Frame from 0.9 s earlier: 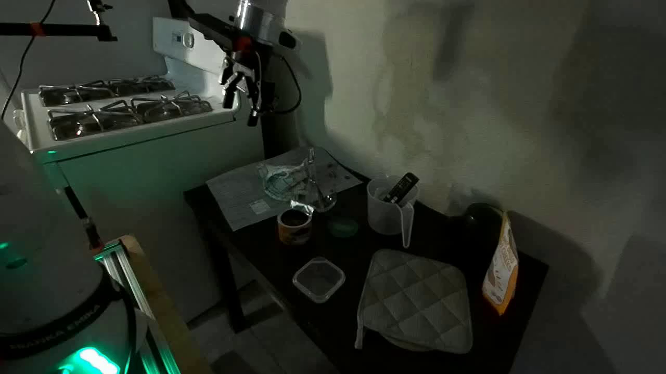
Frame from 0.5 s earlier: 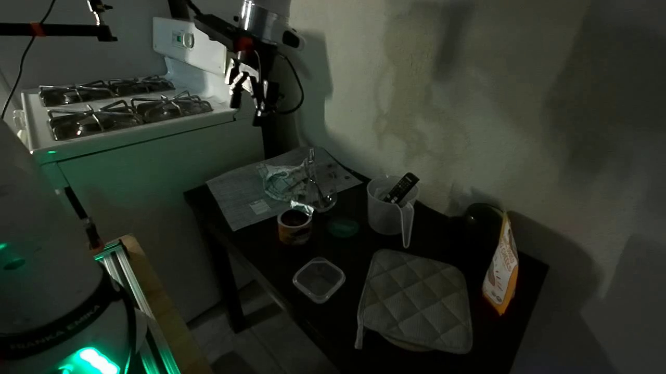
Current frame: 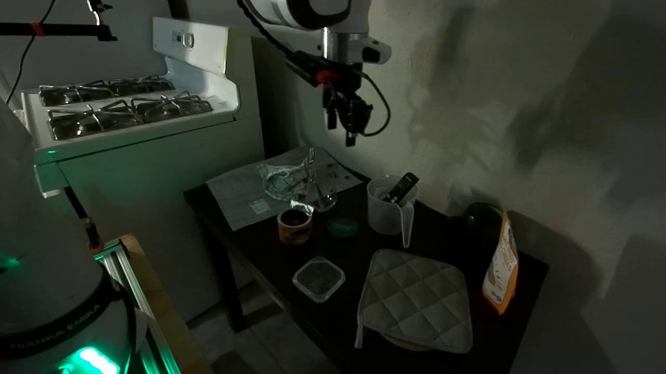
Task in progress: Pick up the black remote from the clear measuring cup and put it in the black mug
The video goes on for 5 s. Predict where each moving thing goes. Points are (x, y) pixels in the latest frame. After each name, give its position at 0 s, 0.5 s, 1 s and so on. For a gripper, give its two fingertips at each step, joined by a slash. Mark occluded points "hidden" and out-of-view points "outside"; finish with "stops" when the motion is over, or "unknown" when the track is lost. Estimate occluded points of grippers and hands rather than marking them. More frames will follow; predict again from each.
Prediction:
black remote control: (394, 195) (394, 195) (394, 195) (394, 195) (394, 195) (394, 195) (395, 194) (400, 189) (424, 166) (497, 155) (496, 152)
gripper: (350, 146)/(333, 130) (392, 155)/(373, 145) (403, 163)/(383, 148) (402, 182)/(381, 165) (407, 190)/(388, 175) (413, 196)/(394, 182) (412, 189)/(398, 179) (410, 188)/(398, 181) (436, 151)/(422, 145) (537, 125)/(516, 119) (508, 130)/(493, 124)

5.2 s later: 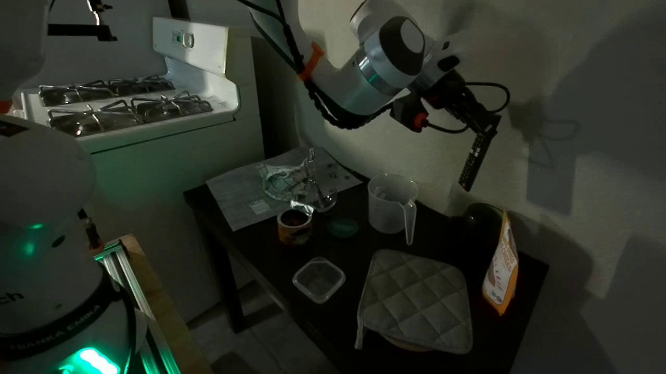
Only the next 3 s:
black remote control: (479, 153) (482, 167) (487, 173) (496, 182) (493, 195) (486, 203) (480, 211)
gripper: (493, 136)/(480, 131) (493, 154)/(483, 147) (498, 156)/(490, 149) (509, 168)/(500, 161) (500, 186)/(491, 178) (496, 198)/(486, 187) (506, 156)/(487, 143)

